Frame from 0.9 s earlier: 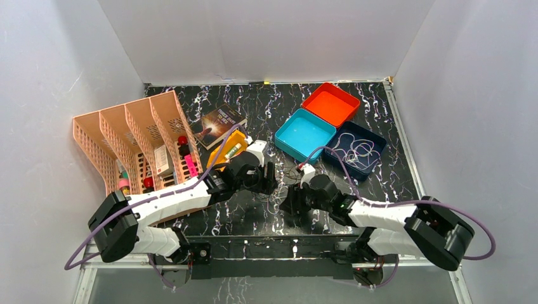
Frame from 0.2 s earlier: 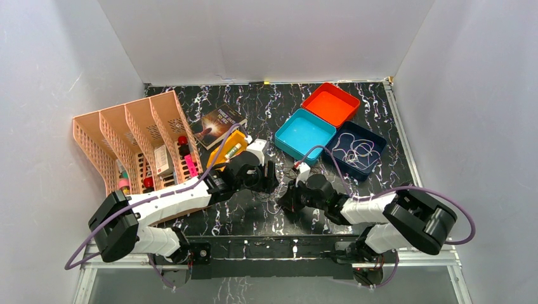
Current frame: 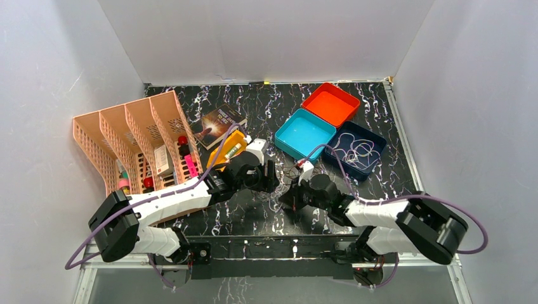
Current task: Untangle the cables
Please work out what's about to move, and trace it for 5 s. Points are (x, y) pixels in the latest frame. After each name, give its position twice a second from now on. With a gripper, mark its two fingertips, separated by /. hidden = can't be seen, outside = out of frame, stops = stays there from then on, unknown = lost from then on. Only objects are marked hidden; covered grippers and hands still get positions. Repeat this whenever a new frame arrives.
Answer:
white cable: (279, 194) (289, 183) (294, 158) (305, 143) (323, 139) (348, 146) (352, 151) stops
robot's left gripper: (264, 178)/(278, 182) (262, 174)/(277, 178) (255, 167)/(271, 173) (258, 162)/(275, 174) (250, 154)/(271, 162) (248, 147)/(268, 154) (249, 149)/(270, 156) (248, 151)/(268, 159) (245, 155)/(267, 162) (264, 168)/(285, 178) (278, 168)/(295, 175)
robot's right gripper: (280, 197)/(280, 197) (292, 185)/(292, 185) (297, 154)/(297, 154) (304, 137)/(304, 137) (339, 126)/(339, 126) (358, 122)/(358, 122) (353, 134)/(353, 134) (351, 145)/(353, 146) (358, 130)/(369, 135) (346, 131)/(356, 135) (338, 153)/(348, 156)

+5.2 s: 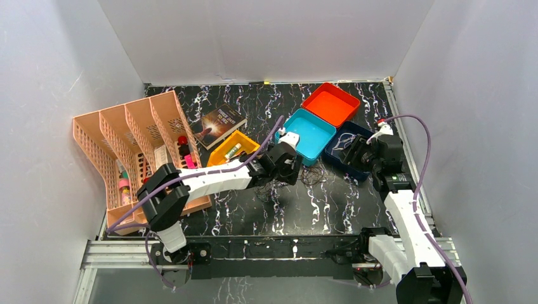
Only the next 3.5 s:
robot's left gripper: (278, 168)/(295, 174) (282, 170)/(286, 172) (284, 164)/(285, 164) (281, 139)/(282, 139) (279, 122)/(280, 122) (279, 115)/(280, 116) (279, 100)/(280, 100) (276, 73)/(278, 73)
robot's right gripper: (338, 153)/(348, 156) (338, 153)/(347, 156) (332, 151)/(344, 154) (318, 150)/(329, 148) (279, 165)/(289, 155) (261, 159)/(269, 146) (255, 159)/(263, 149) (263, 176)/(271, 168)

